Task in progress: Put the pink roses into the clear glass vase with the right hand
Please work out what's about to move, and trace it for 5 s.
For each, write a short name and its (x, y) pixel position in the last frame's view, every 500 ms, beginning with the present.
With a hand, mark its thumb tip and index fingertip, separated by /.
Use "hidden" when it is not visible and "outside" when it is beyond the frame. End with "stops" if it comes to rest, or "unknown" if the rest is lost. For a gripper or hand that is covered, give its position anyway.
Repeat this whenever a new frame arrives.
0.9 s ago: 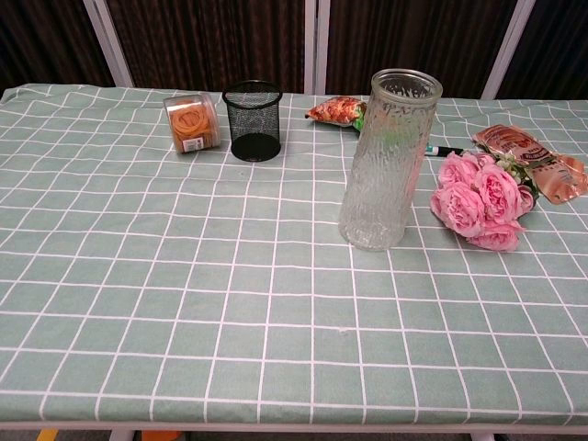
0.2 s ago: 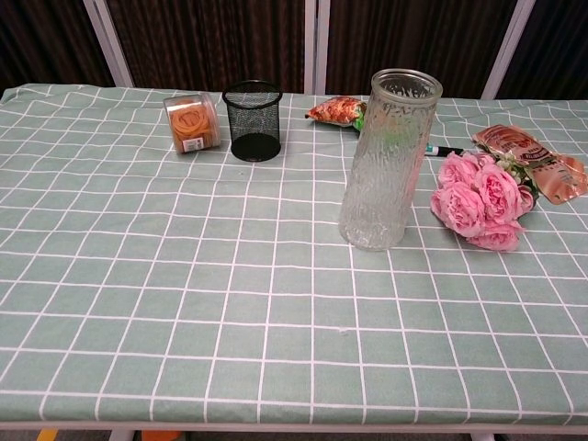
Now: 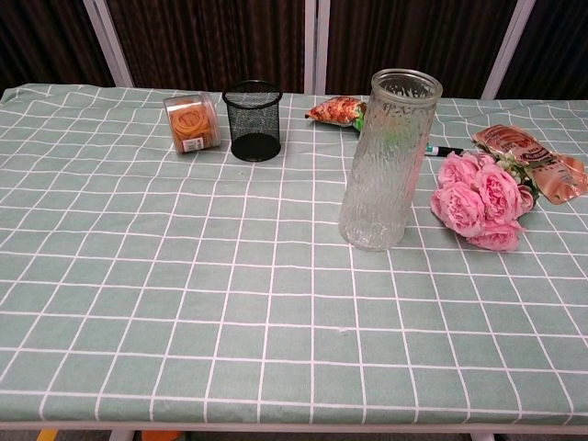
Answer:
pink rose bouquet: (486, 196) (486, 196) (486, 196) (485, 198) (493, 198) (513, 172) hidden hidden (443, 9) (441, 14) (436, 46)
right robot hand: outside outside (520, 211)/(443, 138) (514, 223)/(433, 160) (514, 220)/(459, 163) (539, 187)/(477, 141) outside outside outside outside outside

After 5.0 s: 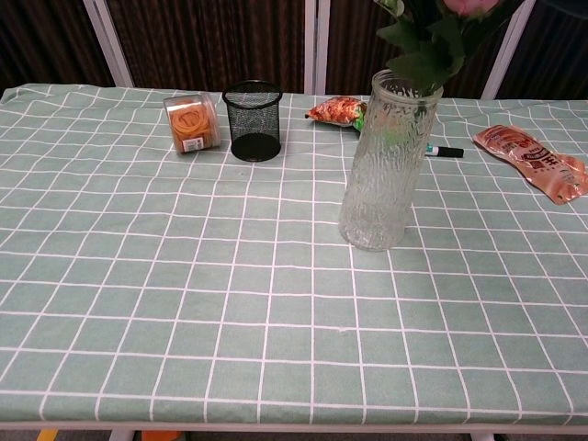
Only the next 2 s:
pink rose bouquet: (436, 46) (426, 63) (419, 74) stops

